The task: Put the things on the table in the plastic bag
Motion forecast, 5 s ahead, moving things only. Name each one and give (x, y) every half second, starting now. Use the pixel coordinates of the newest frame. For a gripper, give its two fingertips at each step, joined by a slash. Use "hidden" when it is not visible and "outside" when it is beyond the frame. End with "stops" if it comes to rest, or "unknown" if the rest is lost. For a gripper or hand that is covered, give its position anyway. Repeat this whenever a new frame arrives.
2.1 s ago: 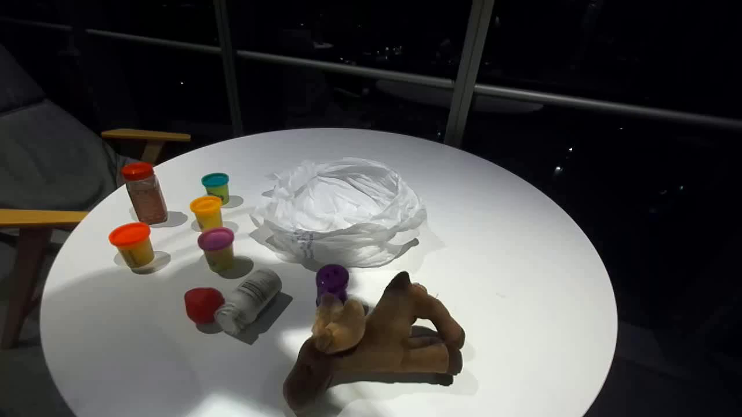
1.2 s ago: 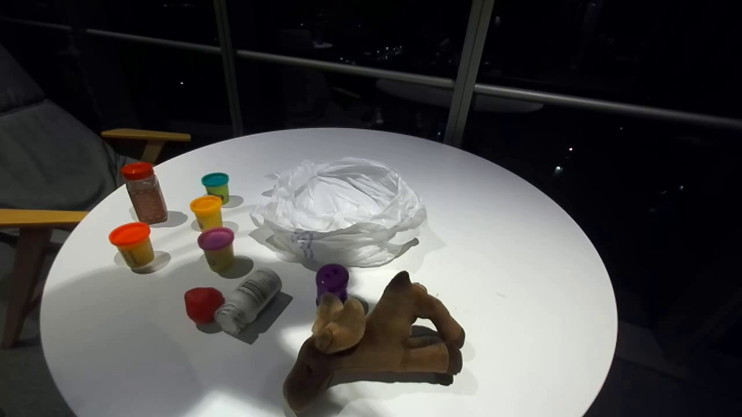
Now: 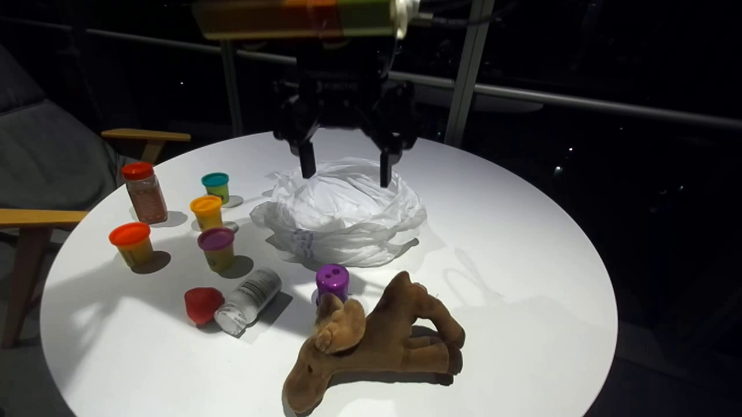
purple shaker: (332, 287) (332, 287) (335, 288) (339, 290) (347, 275) (371, 180) (372, 170) (377, 198) (385, 205) stops
gripper: (387, 183)/(315, 177) (351, 256)/(291, 240) (368, 278)/(312, 263) (363, 293)/(316, 280) (367, 291)/(335, 282) (389, 157)/(358, 155) (385, 173)/(361, 171) (390, 202)/(368, 201) (410, 201)/(378, 199) (408, 133)/(362, 135) (307, 146)/(256, 147)

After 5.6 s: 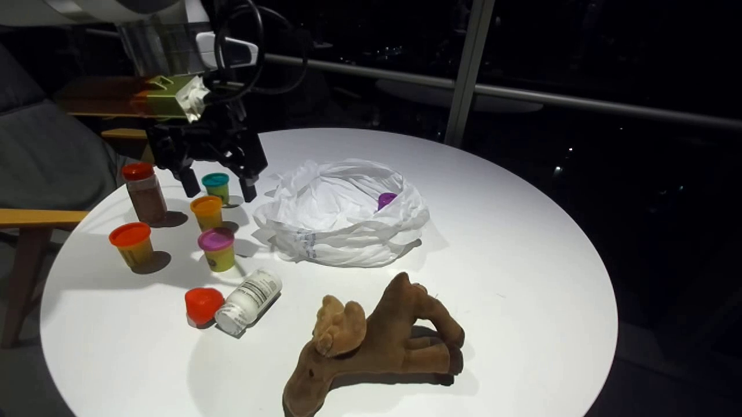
play-doh tub with pink lid: (217, 249) (217, 249) (217, 249) (220, 248) (264, 183) (320, 150) (350, 211) (362, 217) (374, 223) stops
gripper: (250, 198)/(197, 195) (239, 221)/(185, 215) (236, 251)/(182, 245) (235, 253)/(202, 249) (282, 186)/(254, 185) (335, 151)/(310, 152) (365, 214)/(341, 213) (395, 231)/(364, 227) (390, 165)/(347, 162) (282, 112)/(233, 114) (221, 132)/(168, 135)

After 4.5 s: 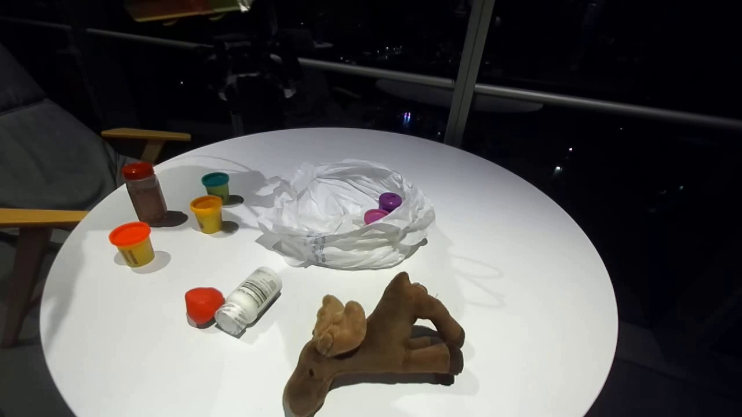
play-doh tub with yellow lid: (208, 214) (208, 214) (208, 214) (208, 214) (208, 214) (208, 214) (208, 214) (208, 214) (229, 190) (251, 164) (289, 157)
gripper: (290, 112)/(242, 115) (221, 130)/(169, 133) (221, 134)/(168, 138) (221, 139)/(168, 142) (220, 160)/(169, 162) (224, 178)/(175, 179) (228, 196)/(181, 195) (229, 203)/(184, 202) (223, 214)/(197, 212) (244, 169)/(220, 169) (314, 152)/(294, 155)

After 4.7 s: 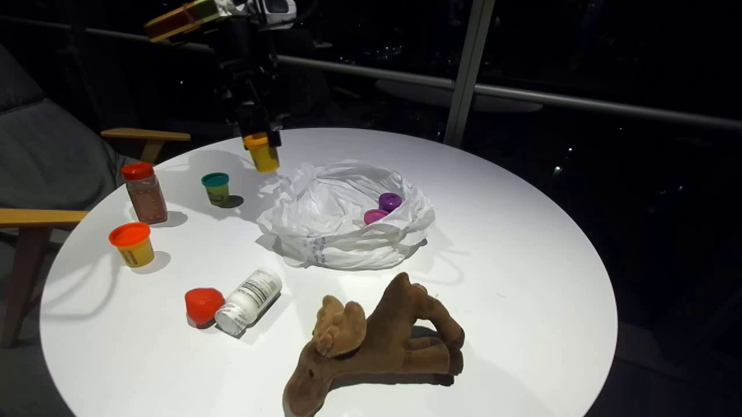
play-doh tub with yellow lid: (262, 152) (312, 161) (337, 175) (360, 189) stops
gripper: (279, 147)/(256, 150) (330, 159)/(312, 160) (347, 173)/(333, 172) (370, 183)/(357, 178) (363, 161)/(344, 150) (268, 120)/(249, 115) (225, 152)/(208, 151) (239, 169)/(223, 168) (245, 183)/(228, 177) (232, 179)/(212, 168) (223, 193)/(201, 182)

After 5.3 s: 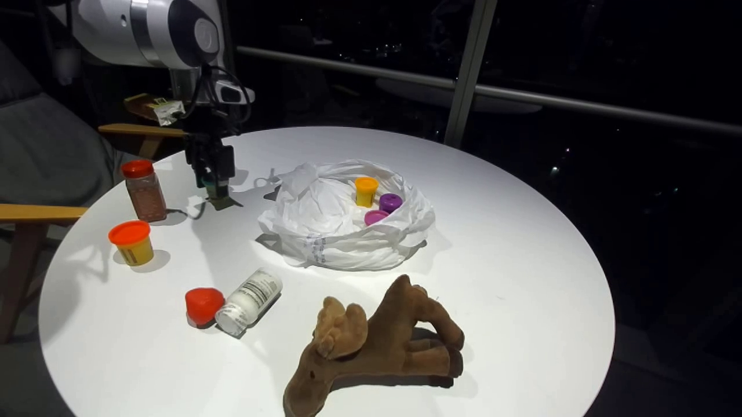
play-doh tub with teal lid: (215, 185) (229, 188) (243, 155) (301, 156) (337, 196) (353, 212) stops
gripper: (223, 197)/(205, 188) (232, 197)/(221, 191) (248, 163)/(236, 158) (303, 160)/(293, 154) (345, 214)/(340, 202) (350, 219)/(345, 203) (301, 171)/(290, 153) (181, 107)/(164, 103) (180, 134)/(159, 131) (185, 161)/(163, 154) (163, 163)/(143, 155)

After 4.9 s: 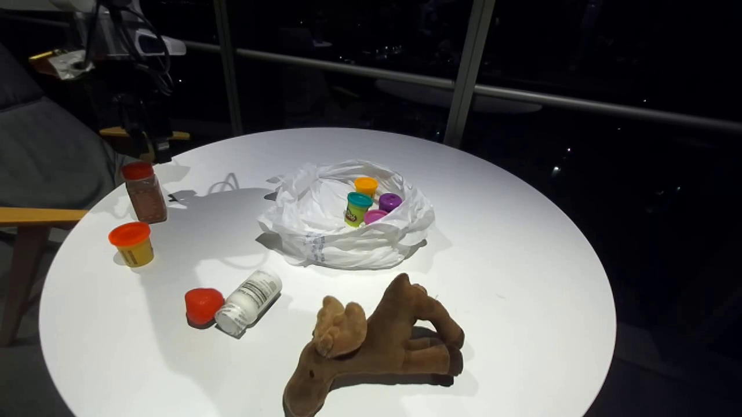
spice jar with red lid: (145, 193) (144, 193) (143, 192) (165, 176) (202, 150) (245, 153) (274, 184) (288, 180) (302, 198) (309, 208) (310, 209)
gripper: (166, 161)/(145, 153) (153, 174)/(133, 167) (145, 184)/(132, 178) (141, 184)/(131, 179) (187, 146)/(179, 139) (242, 141)/(238, 129) (272, 190)/(270, 176) (282, 181)/(282, 166) (301, 165)/(303, 149) (319, 176)/(324, 160) (283, 183)/(287, 164)

